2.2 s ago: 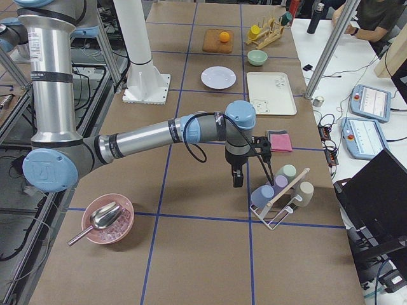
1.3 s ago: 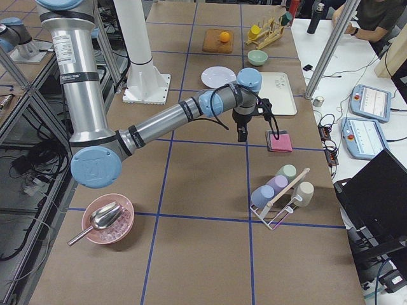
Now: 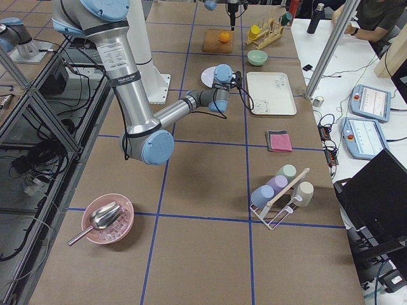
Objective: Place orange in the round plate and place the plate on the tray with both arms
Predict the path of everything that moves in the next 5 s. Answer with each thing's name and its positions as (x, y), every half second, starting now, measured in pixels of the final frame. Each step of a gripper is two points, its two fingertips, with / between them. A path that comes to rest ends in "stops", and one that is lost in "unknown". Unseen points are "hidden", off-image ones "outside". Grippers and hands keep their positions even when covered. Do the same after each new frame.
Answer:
orange: (225, 37) (225, 37) (225, 37) (225, 37) (225, 37) (226, 40) (227, 44) (226, 50) (222, 61) (220, 71) (222, 75)
robot's left gripper: (232, 26)/(232, 31) (231, 29)/(232, 35) (227, 35)/(228, 40) (225, 34)/(225, 40) (224, 35)/(224, 41) (224, 37)/(224, 42) (227, 36)/(228, 41) (226, 50)/(228, 56) (220, 61)/(221, 67) (221, 59)/(222, 67) (228, 49)/(228, 57)
robot's right gripper: (219, 81)/(221, 96) (217, 79)/(219, 94) (216, 79)/(218, 94) (216, 79)/(217, 94) (216, 79)/(217, 94) (216, 79)/(218, 94) (216, 78)/(217, 93) (217, 76)/(218, 90) stops

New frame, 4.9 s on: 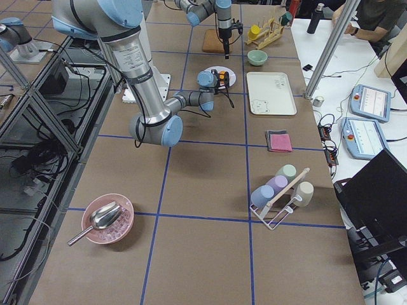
orange: (222, 76) (222, 75) (222, 74) (224, 69) (226, 64) (235, 65) (252, 72) (268, 78) (272, 82) (272, 86) (271, 89)
white round plate: (218, 78) (218, 76) (219, 75) (221, 71) (222, 67) (231, 69) (247, 74) (263, 80) (267, 85) (268, 89) (268, 92)
robot's left gripper: (227, 52)/(227, 59) (231, 44)/(231, 50) (233, 40)/(233, 47) (234, 37)/(234, 43) (235, 35)/(235, 41) (237, 28)/(236, 35) (243, 15)/(241, 22) (246, 10)/(244, 17) stops
robot's right gripper: (217, 77)/(218, 89) (217, 80)/(217, 89) (217, 77)/(217, 85) (217, 76)/(217, 76) (219, 71)/(219, 72) (224, 67)/(224, 67) (241, 70)/(241, 71) (254, 78)/(254, 79) (257, 86)/(257, 87) (259, 88)/(257, 92) (262, 79)/(256, 92)

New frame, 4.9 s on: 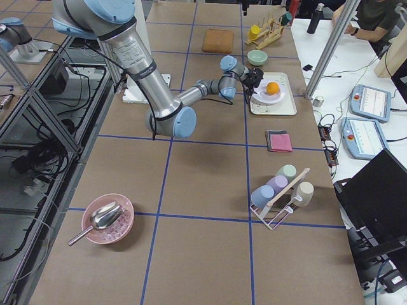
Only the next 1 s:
orange: (272, 88) (267, 92) (265, 93)
robot's left gripper: (247, 8)/(245, 16) (248, 7)/(245, 15) (242, 2)/(238, 8)
robot's right gripper: (262, 80)/(257, 93) (252, 82)/(250, 95) (247, 91)/(249, 103)

